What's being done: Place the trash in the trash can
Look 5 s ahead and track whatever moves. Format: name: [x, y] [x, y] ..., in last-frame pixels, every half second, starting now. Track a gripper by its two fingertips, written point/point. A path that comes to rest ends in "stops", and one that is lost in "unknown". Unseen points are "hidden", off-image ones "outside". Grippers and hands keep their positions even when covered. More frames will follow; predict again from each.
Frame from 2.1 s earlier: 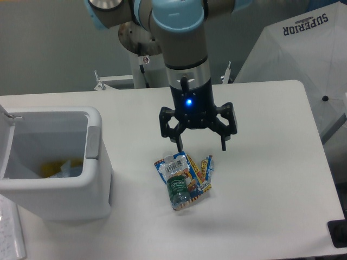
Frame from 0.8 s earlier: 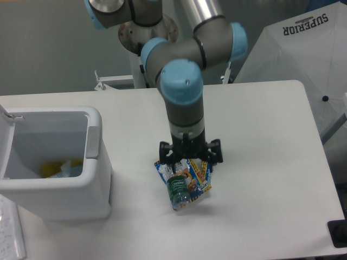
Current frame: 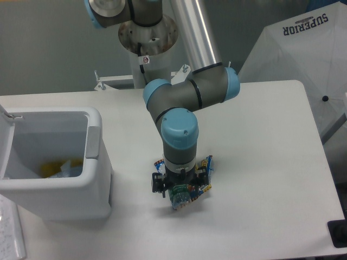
clear plastic bottle with green label: [176, 184] [176, 184] [176, 184] [176, 184] [177, 184] [177, 184] [180, 186] [183, 188] [198, 186] [177, 178] [112, 165]
gripper: [196, 191]/[166, 195] [193, 191]/[164, 196] [193, 194]/[164, 199] [192, 195]/[167, 200] [191, 196]/[169, 200] [191, 196]/[170, 200] [191, 197]/[171, 200] [195, 201]/[174, 204] [222, 201]/[197, 207] [220, 192]/[185, 196] [124, 165]/[84, 164]

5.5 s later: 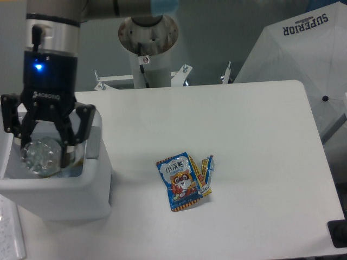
blue and yellow snack wrapper: [185, 180] [185, 180] [185, 180] [185, 180] [185, 180] [185, 180] [185, 180] [185, 181] [184, 181] [186, 184] [189, 188]
gripper: [68, 166]/[32, 161] [63, 154]/[19, 146] [126, 142]/[78, 143] [227, 151]/[191, 163] [239, 164]/[208, 176] [229, 176]/[200, 185] [219, 185]/[191, 191] [217, 186]/[189, 192] [212, 188]/[186, 193] [207, 190]/[192, 193] [202, 192]/[199, 193]

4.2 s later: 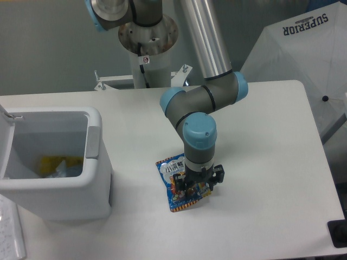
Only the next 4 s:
blue and yellow snack wrapper: [184, 181] [187, 186] [190, 190] [190, 195] [189, 201] [112, 170] [53, 144] [44, 144] [50, 161]
gripper: [211, 188]/[186, 194] [205, 191]/[196, 193] [202, 192]/[199, 193] [217, 204]/[213, 205] [218, 182]/[213, 184] [130, 139]/[123, 139] [52, 125]/[46, 123] [43, 130]/[38, 128] [59, 131]/[21, 117]

